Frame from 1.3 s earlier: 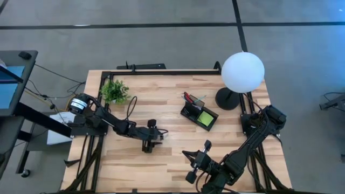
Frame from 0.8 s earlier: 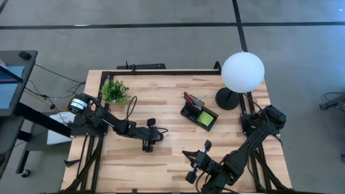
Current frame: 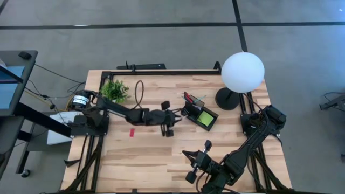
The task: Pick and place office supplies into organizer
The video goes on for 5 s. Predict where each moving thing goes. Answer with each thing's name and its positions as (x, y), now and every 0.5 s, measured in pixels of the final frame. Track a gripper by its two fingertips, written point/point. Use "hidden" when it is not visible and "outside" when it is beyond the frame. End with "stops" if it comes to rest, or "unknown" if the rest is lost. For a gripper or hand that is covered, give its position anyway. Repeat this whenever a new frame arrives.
black desk organizer: (199, 114) (199, 114) (199, 114) (199, 114) (199, 114) (199, 114) (198, 114) (195, 114) (192, 116) (186, 122) (180, 127)
black binder clip: (184, 116) (187, 115) (189, 115) (192, 114) (191, 115) (191, 115) hidden hidden hidden hidden hidden
robot's left gripper: (181, 118)/(181, 120) (183, 114)/(183, 116) (192, 114)/(192, 116) (186, 113)/(186, 116) (188, 111)/(188, 113) (186, 107)/(186, 107) (187, 111)/(187, 111) (184, 113)/(184, 113) (177, 118)/(177, 118) (169, 130)/(169, 130) (164, 131)/(164, 131)
robot's right gripper: (183, 151)/(183, 151) (183, 148)/(183, 148) (184, 150)/(184, 150) (195, 159)/(195, 159) stops

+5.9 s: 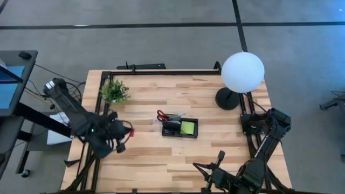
small red eraser: (132, 133) (132, 133) (132, 133) (132, 133) (132, 132) (134, 132) (143, 132) (152, 131) (160, 130) (168, 129) (171, 129)
robot's left gripper: (134, 129)/(134, 129) (134, 133)/(134, 133) (130, 131)/(130, 131) (129, 129)/(133, 134) (130, 128)/(134, 131) (133, 130)/(135, 131) (142, 131)/(143, 133) (159, 127)/(160, 129) (174, 131)/(175, 133) (172, 126)/(173, 129) (171, 128)/(172, 132)
robot's right gripper: (193, 163)/(193, 163) (189, 159)/(189, 159) stops

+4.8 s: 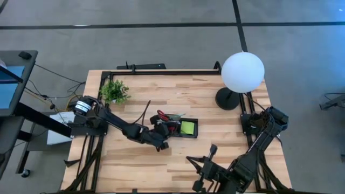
robot's left gripper: (170, 127)/(172, 131) (174, 131)/(175, 135) (148, 122)/(148, 127) (123, 118)/(123, 123) (116, 115)/(114, 119) (120, 115)/(119, 120) (121, 112)/(120, 117) (126, 121)/(125, 126) (129, 124)/(128, 128) stops
robot's right gripper: (187, 157)/(187, 157) (187, 156)/(187, 156) (198, 163)/(198, 163) (202, 131)/(202, 131) (199, 127)/(199, 127) (209, 122)/(209, 122) (215, 112)/(215, 112) (214, 113)/(214, 113) (215, 115)/(215, 115) stops

